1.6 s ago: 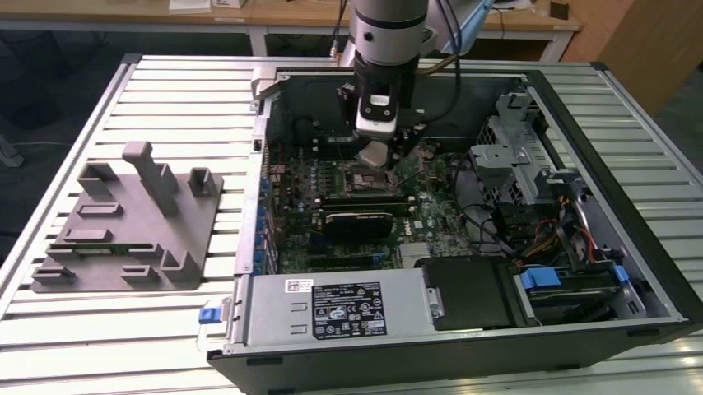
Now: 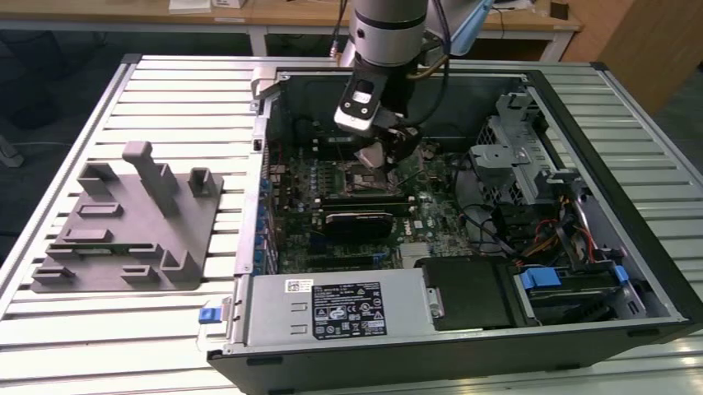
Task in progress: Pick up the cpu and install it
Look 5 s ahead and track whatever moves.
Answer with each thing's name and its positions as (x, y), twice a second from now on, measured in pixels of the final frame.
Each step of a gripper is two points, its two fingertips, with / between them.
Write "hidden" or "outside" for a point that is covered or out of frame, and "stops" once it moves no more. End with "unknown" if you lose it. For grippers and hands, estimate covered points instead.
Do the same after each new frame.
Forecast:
gripper: (386, 169)/(369, 151) (385, 170)/(370, 151) (384, 171)/(371, 151) (383, 172)/(372, 152) (381, 173)/(373, 152) (379, 175)/(374, 154) (379, 175)/(374, 154) (379, 177)/(374, 156) stops

